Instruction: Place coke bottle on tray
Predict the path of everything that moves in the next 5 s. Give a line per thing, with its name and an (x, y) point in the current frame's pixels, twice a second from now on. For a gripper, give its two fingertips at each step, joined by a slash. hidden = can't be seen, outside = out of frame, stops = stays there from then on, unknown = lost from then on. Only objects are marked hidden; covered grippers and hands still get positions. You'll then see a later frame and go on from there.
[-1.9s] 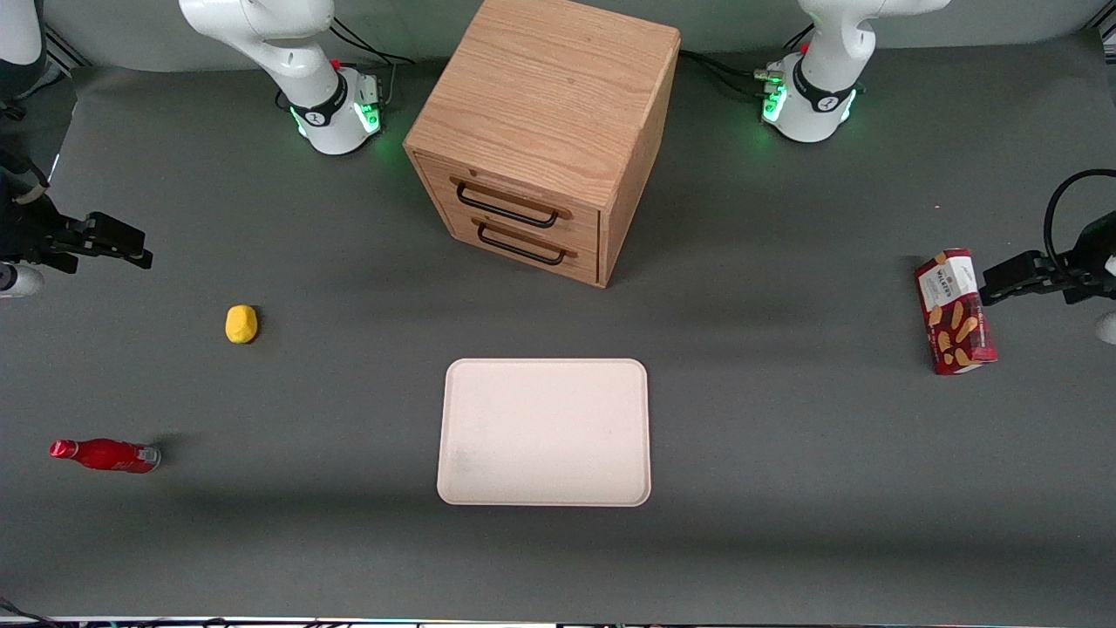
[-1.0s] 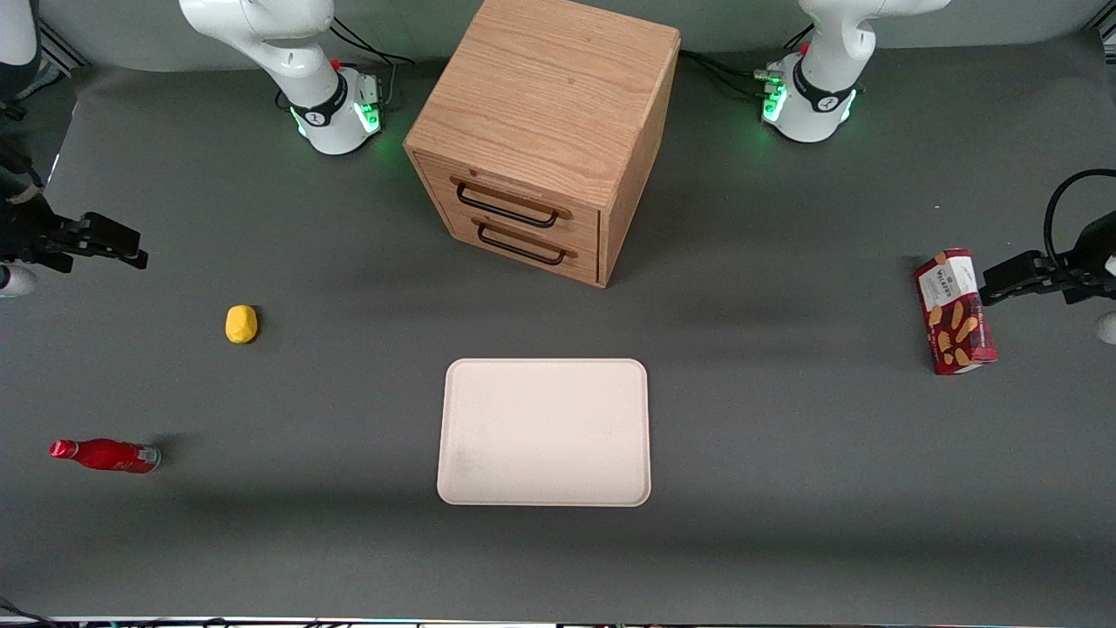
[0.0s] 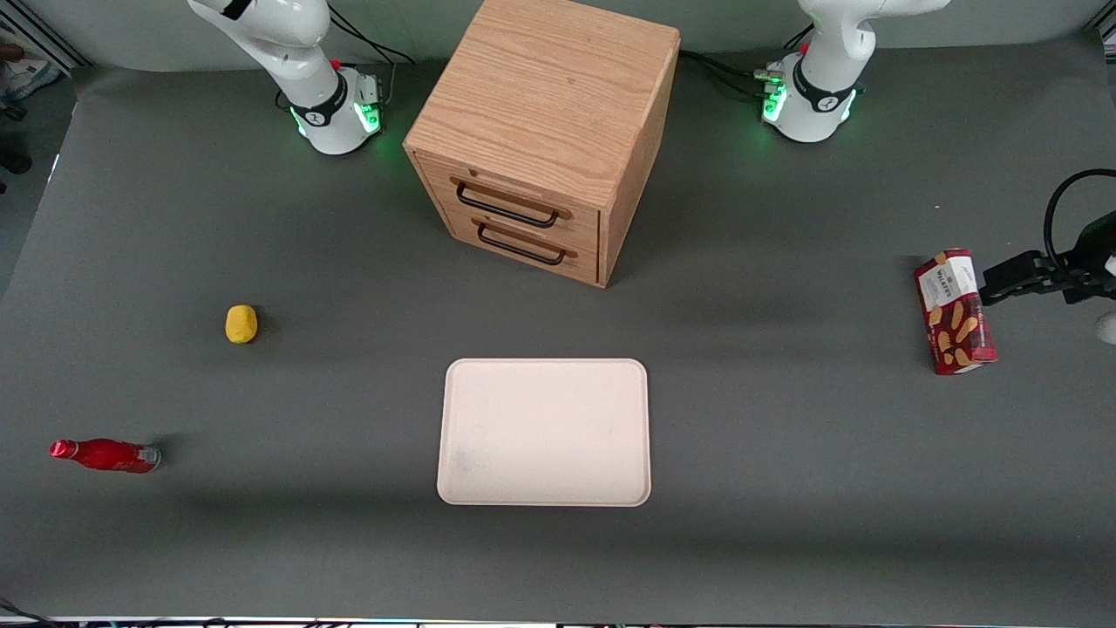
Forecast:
gripper: outside outside outside outside/(20, 412) (13, 446)/(68, 432) (34, 451)/(88, 437) (34, 452)/(89, 439) (36, 453)/(91, 440) (36, 456)/(91, 442) (55, 453)/(82, 447) (60, 453)/(79, 448)

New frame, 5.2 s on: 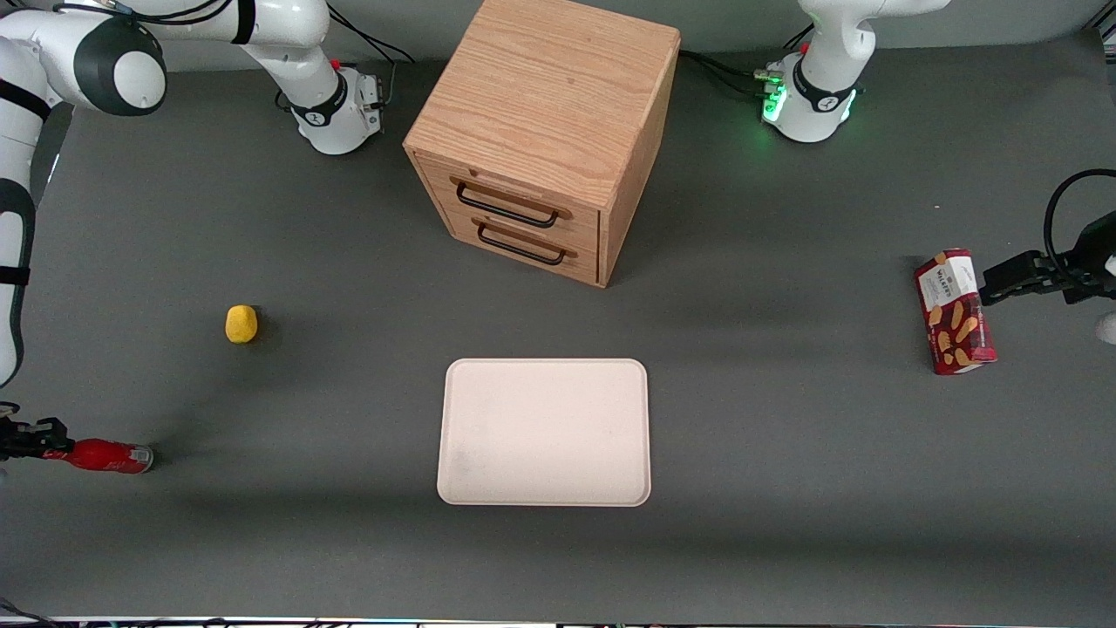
red coke bottle: (101, 455) (41, 411) hidden hidden (137, 301) (323, 308) (399, 342) (443, 386) (451, 427) (456, 437) (459, 438)
gripper: (53, 452)/(72, 448) outside outside outside (59, 281)/(86, 274) (277, 287)/(301, 285) (369, 286)/(393, 286) (410, 372)/(430, 374) (421, 416)/(440, 419) (430, 426)/(448, 429) (430, 426)/(450, 429)

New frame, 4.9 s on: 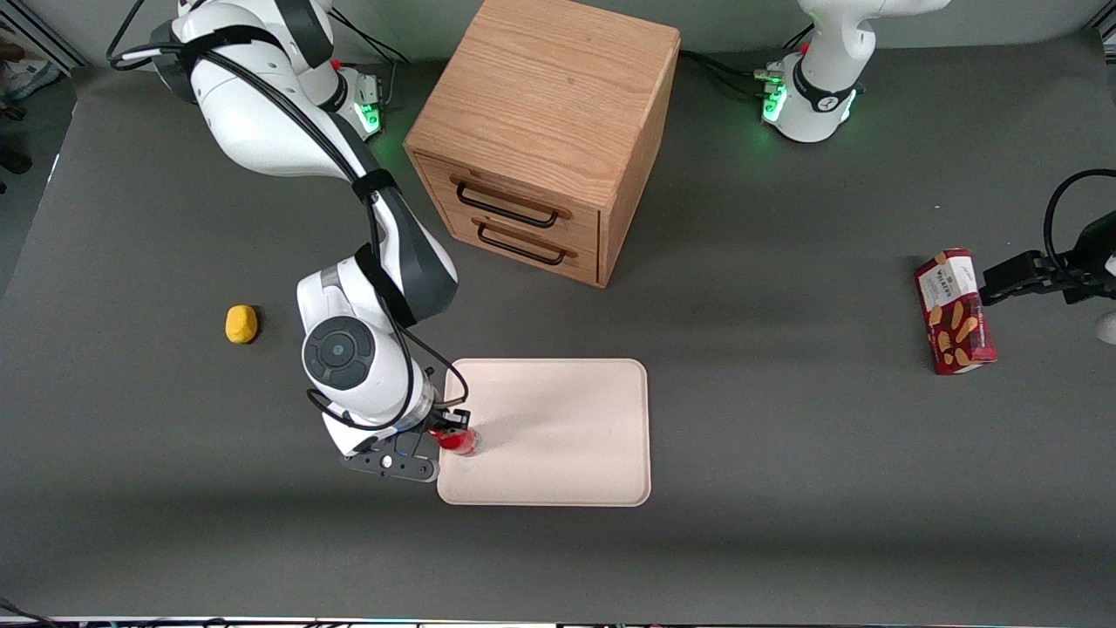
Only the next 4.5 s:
gripper: (431, 426)/(449, 429) (419, 423)/(461, 431) (410, 420)/(463, 431) (361, 350)/(423, 360) (299, 267)/(367, 278) (180, 264)/(249, 267) (135, 278)/(200, 276) (105, 284)/(170, 282) (84, 283)/(151, 281) (81, 283)/(148, 281)

